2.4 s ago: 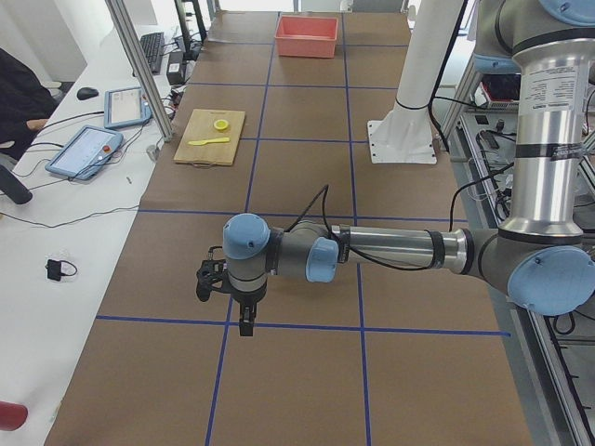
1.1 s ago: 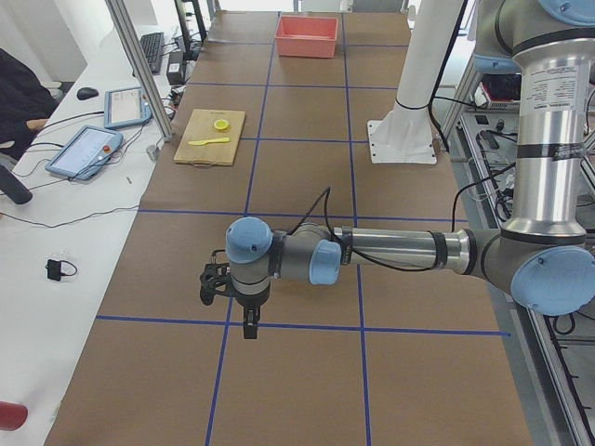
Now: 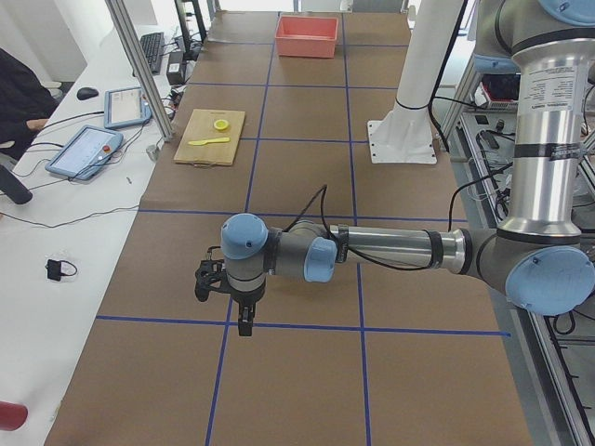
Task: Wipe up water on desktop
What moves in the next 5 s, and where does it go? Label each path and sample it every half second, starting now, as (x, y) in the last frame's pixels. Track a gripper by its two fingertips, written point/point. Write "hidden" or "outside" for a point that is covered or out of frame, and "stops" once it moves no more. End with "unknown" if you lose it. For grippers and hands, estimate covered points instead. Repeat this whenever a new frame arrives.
robot's left gripper: (247, 329)/(251, 296) (246, 327)/(250, 294) (239, 323)/(245, 289) (242, 328)/(247, 295) (241, 318)/(246, 285) (247, 277)/(249, 248) (255, 252)/(255, 225) (266, 243)/(265, 219) (268, 242)/(267, 228) (269, 245)/(268, 232) (270, 244)/(269, 237)

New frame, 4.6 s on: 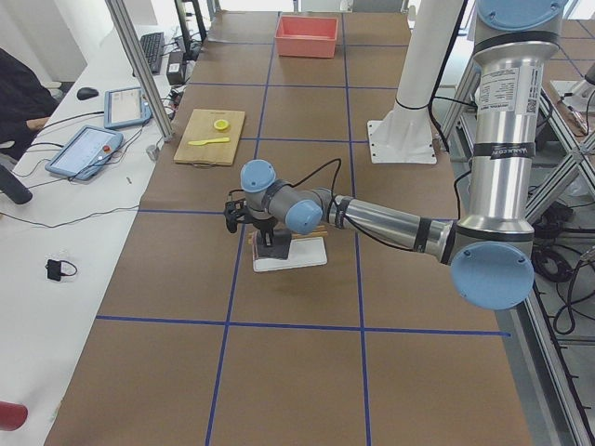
dark grey cloth: (274, 244) (271, 243) (268, 241) (265, 239) (262, 198) (259, 152) (266, 130) (275, 113) (279, 104) (284, 100) (289, 95)
robot's left gripper: (270, 246)/(268, 234) (269, 242)/(269, 239) (269, 239)/(269, 238) (261, 232)/(261, 231) (245, 194)/(245, 194) (249, 144)/(249, 143) (262, 119)/(262, 119) (272, 100)/(271, 100) (277, 91)/(277, 91) (287, 84)/(287, 83) (288, 77)/(287, 77)
robot's right gripper: (295, 1)/outside (295, 1)/outside (295, 1)/outside (295, 1)/outside (294, 2)/outside (289, 7)/(286, 2) (282, 20)/(273, 16) (283, 46)/(269, 42) (297, 81)/(282, 76) (306, 88)/(290, 85) (311, 91)/(295, 88)

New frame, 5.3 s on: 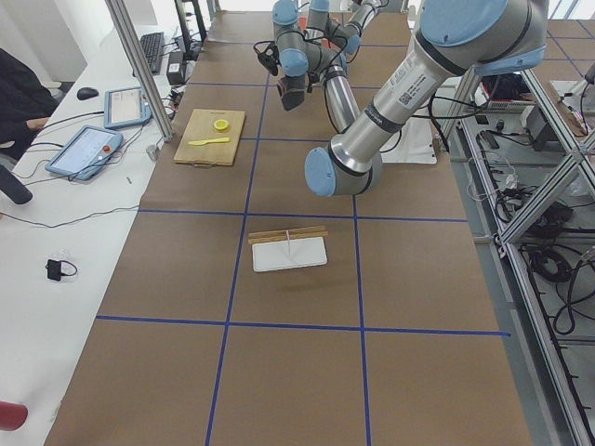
robot's left gripper: (289, 77)/(288, 77) (289, 80)/(288, 80) (288, 83)/(283, 77) (288, 97)/(273, 81) (282, 107)/(266, 90) (275, 119)/(261, 101) (275, 126)/(260, 108) (273, 128)/(260, 110) (270, 142)/(258, 122) (274, 165)/(266, 144) (266, 182)/(261, 160)
robot's right gripper: (310, 91)/(296, 89) (304, 93)/(302, 92) (304, 92)/(303, 92) (300, 91)/(300, 90) (291, 80)/(291, 80) (294, 73)/(294, 72) (308, 80)/(308, 80) (331, 95)/(331, 94) (342, 104)/(342, 104) (313, 96)/(313, 95) (288, 80)/(288, 79)

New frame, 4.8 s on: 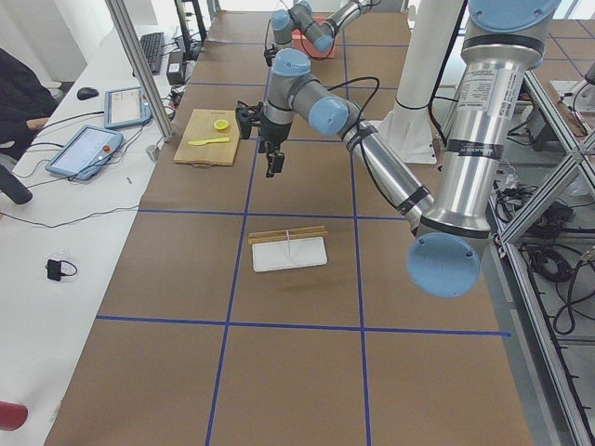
dark grey cloth: hidden hidden hidden hidden (332, 95) (314, 92) (301, 75) (288, 57) (274, 40) (289, 24) (309, 9)
robot's left gripper: (271, 174)/(263, 152) (262, 195)/(262, 172) (257, 208)/(258, 184) (245, 222)/(247, 198) (243, 223)/(246, 199) (243, 221)/(245, 197) (243, 221)/(245, 197) (243, 224)/(245, 200) stops
robot's right gripper: (298, 88)/(298, 88) (284, 75)/(284, 75) (301, 82)/(301, 82) (332, 93)/(332, 93) (346, 92)/(346, 92) (322, 88)/(322, 87) (299, 82)/(299, 82) (279, 68)/(279, 68) (274, 33)/(274, 33) (293, 3)/(293, 2) outside

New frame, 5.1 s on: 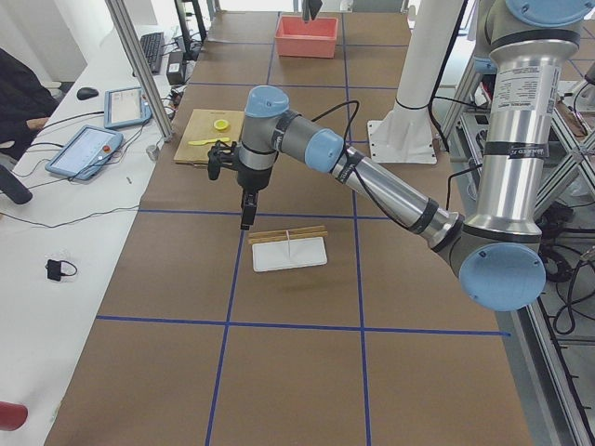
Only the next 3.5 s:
dark grey cloth: (311, 7) (312, 19) (312, 31) (312, 37) stops
robot's left gripper: (244, 229)/(246, 205) (246, 240)/(248, 215) (256, 279)/(259, 251) (271, 323)/(270, 290) (273, 330)/(272, 296) stops
robot's right gripper: outside (312, 2)/outside outside (299, 4)/outside (297, 6)/outside stops

